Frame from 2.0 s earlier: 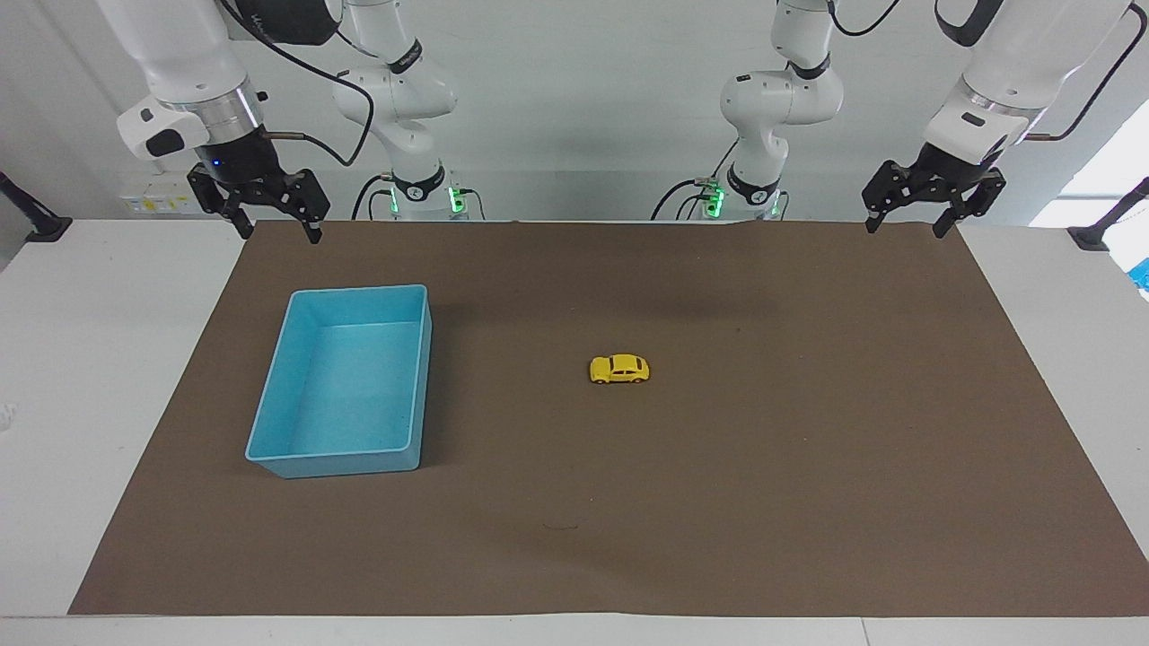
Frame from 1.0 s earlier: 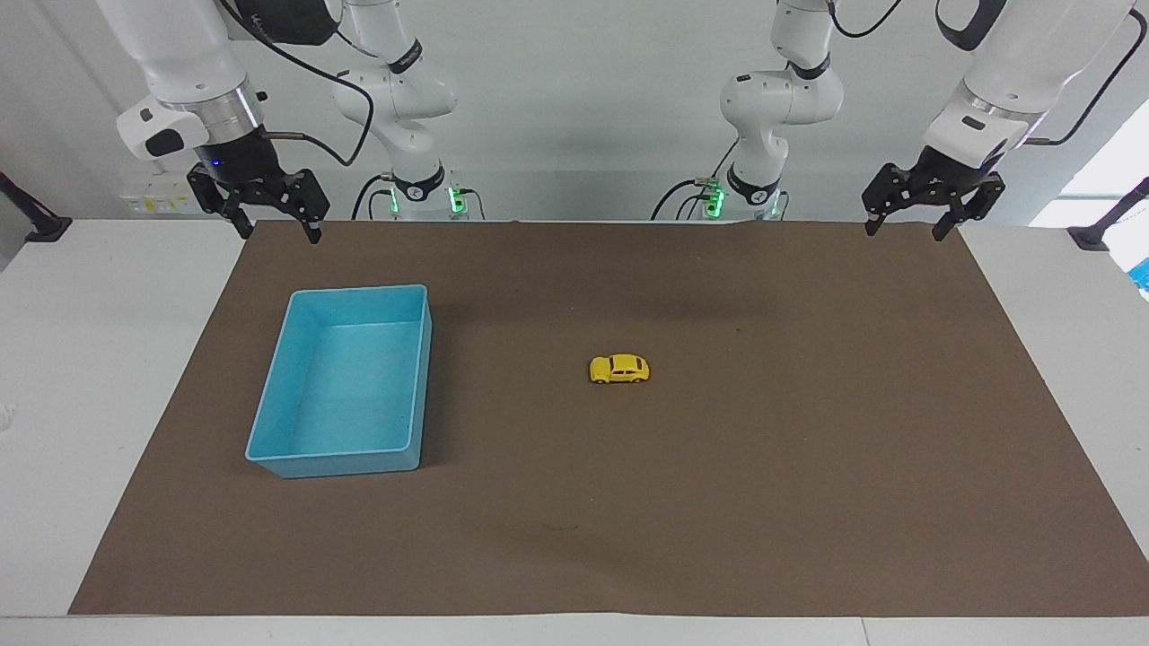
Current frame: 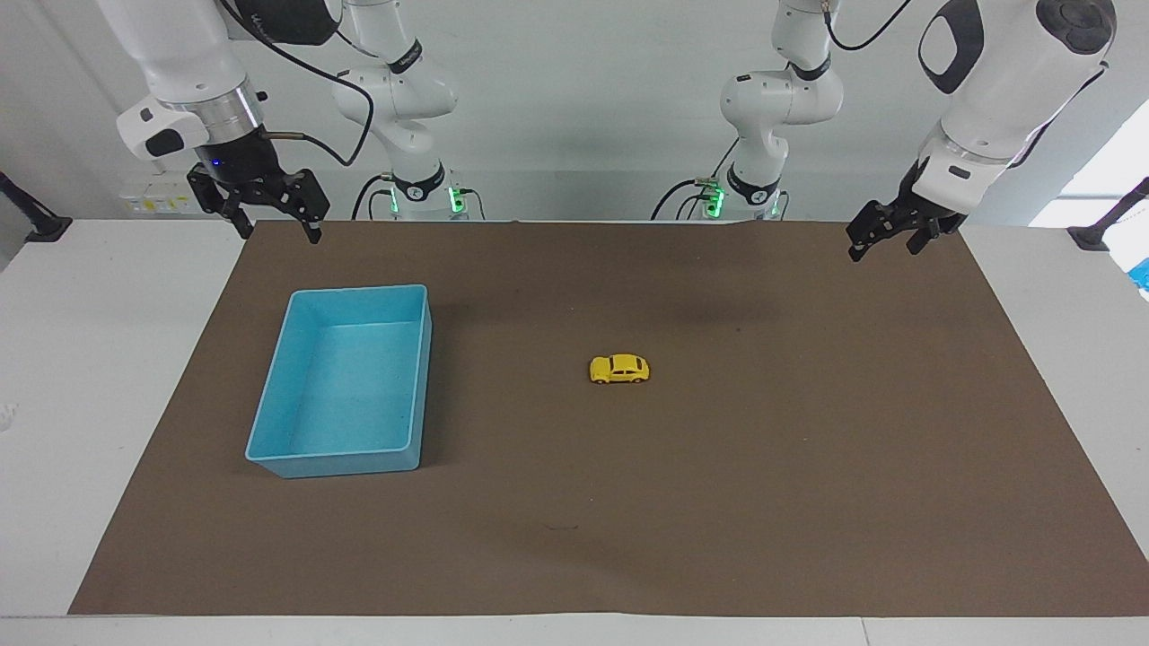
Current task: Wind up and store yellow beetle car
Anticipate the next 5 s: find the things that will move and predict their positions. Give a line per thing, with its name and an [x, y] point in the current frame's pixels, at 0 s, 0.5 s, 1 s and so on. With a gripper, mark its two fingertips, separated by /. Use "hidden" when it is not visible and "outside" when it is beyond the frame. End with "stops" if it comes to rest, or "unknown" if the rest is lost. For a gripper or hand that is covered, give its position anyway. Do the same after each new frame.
yellow beetle toy car: [619, 368] [619, 368] [619, 368] [619, 368] [619, 368] [619, 368] [619, 368] [619, 369] [621, 370] [635, 372] [676, 377]
robot's left gripper: [857, 257]/[911, 249] [829, 282]/[861, 253] [800, 304]/[808, 263] [732, 325]/[730, 282] [659, 347]/[658, 304] [632, 369]/[628, 328] [620, 385]/[614, 345] [619, 380]/[616, 357] [619, 377]/[616, 361] [632, 379]/[629, 363] [679, 385]/[675, 369]

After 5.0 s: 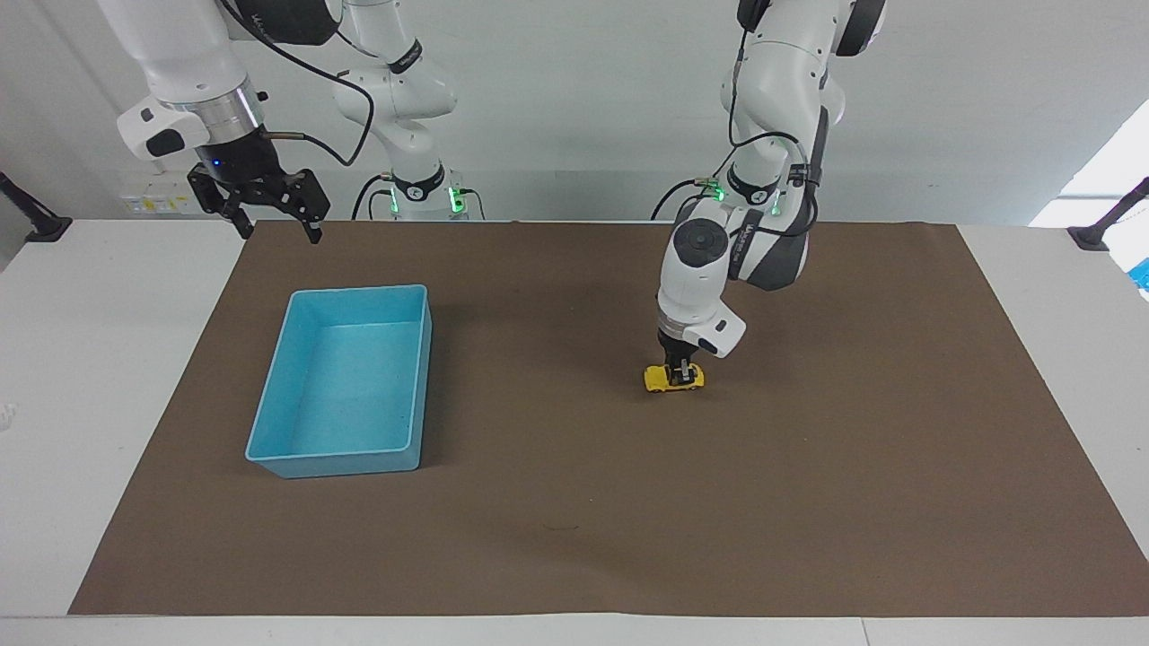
yellow beetle toy car: [673, 377] [698, 379] [700, 377] [643, 380] [523, 390] [454, 398] stops
robot's left gripper: [675, 385]/[671, 368] [700, 391]/[695, 370] [727, 384]/[714, 340] [729, 383]/[717, 338] [737, 387]/[726, 342] [768, 383]/[762, 338] [784, 369]/[798, 329] [803, 359]/[839, 331] [838, 349]/[887, 334] [861, 320]/[920, 318] [869, 270]/[930, 270]
robot's right gripper: [250, 234]/[314, 239] [250, 234]/[314, 239] [250, 234]/[314, 239] [250, 234]/[314, 239] [251, 233]/[315, 238] [253, 231]/[317, 236] [266, 230]/[330, 234] [294, 231]/[358, 228] [325, 232]/[391, 221] [344, 235]/[406, 213] [367, 237]/[414, 201]

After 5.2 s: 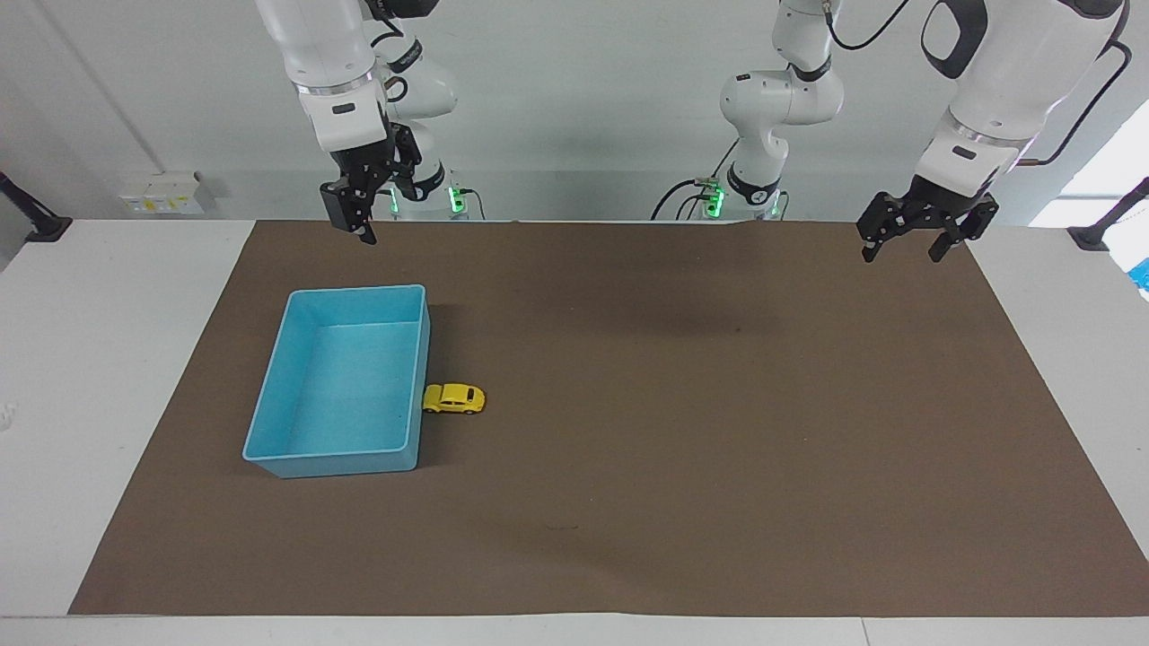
robot's left gripper: [871, 259]/[934, 258] [877, 228]/[940, 227] [877, 214]/[941, 213] [872, 210]/[937, 210] [868, 208]/[930, 210] stops
robot's right gripper: [370, 239]/[409, 199] [380, 244]/[399, 201] [405, 261]/[412, 217] [420, 285]/[423, 241] [425, 310]/[428, 265] [432, 339]/[435, 295] [432, 355]/[434, 311] [438, 380]/[440, 337] [445, 400]/[446, 357] [447, 408]/[450, 365] [454, 415]/[455, 373]

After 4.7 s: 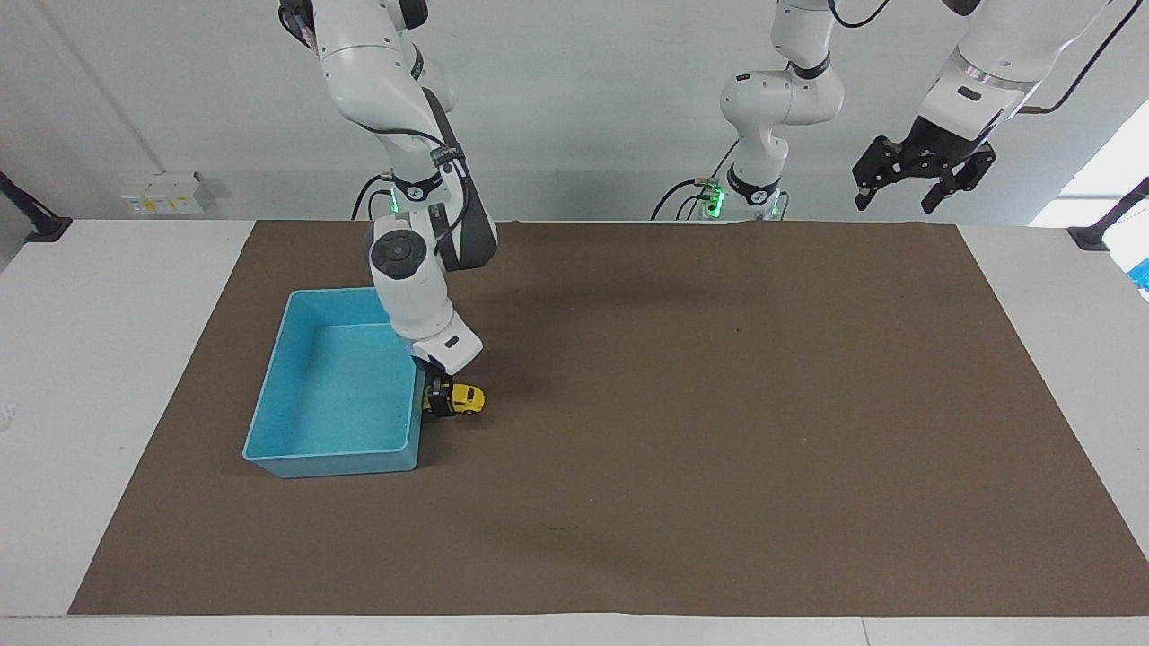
yellow beetle toy car: [454, 398] [455, 398] [458, 397] [467, 393] [465, 389] [459, 378] [450, 362] [409, 359] [363, 354] [344, 349] [338, 350]
robot's right gripper: [449, 413]/[451, 370] [456, 416]/[456, 376] [455, 409]/[455, 389] [468, 406]/[468, 386] [466, 403]/[466, 382] [461, 392]/[462, 370] [453, 376]/[455, 354] [409, 372]/[412, 350] [363, 367]/[366, 344] [341, 361]/[344, 338] [336, 363]/[338, 341]

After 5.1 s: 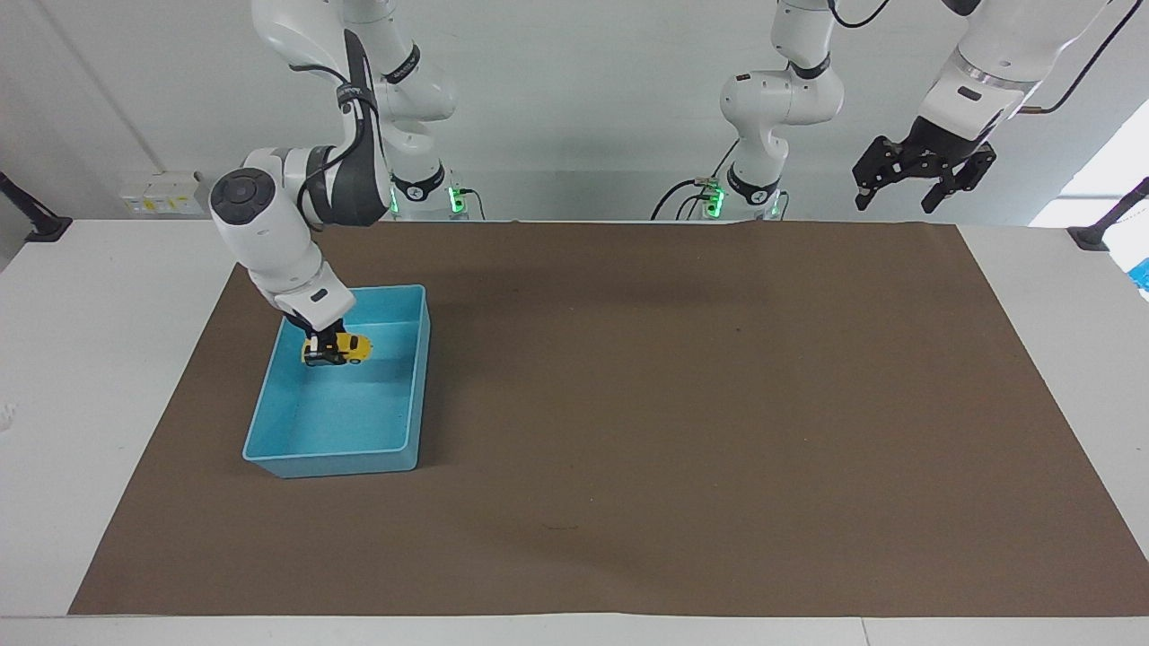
yellow beetle toy car: [338, 350] [338, 355] [346, 365] [354, 372] stops
robot's right gripper: [336, 364]/[339, 342] [343, 371]/[345, 350] [351, 379]/[353, 358] [356, 387]/[358, 367] [357, 389]/[359, 368] [355, 394]/[358, 361] [353, 397]/[357, 355] [347, 397]/[351, 354] [339, 385]/[344, 340] [327, 366]/[332, 321] [312, 342]/[320, 296]

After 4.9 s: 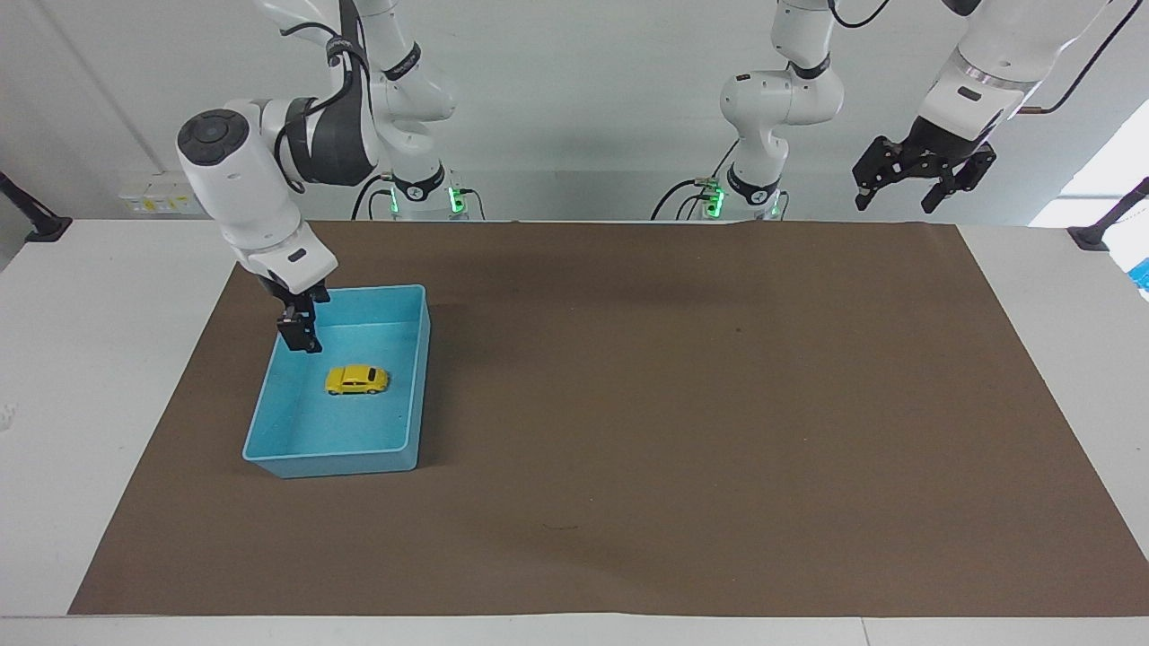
robot's right gripper: [316, 351]/[323, 305] [305, 329]/[315, 283] [329, 328]/[342, 283] [324, 323]/[339, 278] [299, 296]/[329, 253] [280, 274]/[326, 234] [273, 251]/[333, 220] [266, 232]/[334, 217] stops

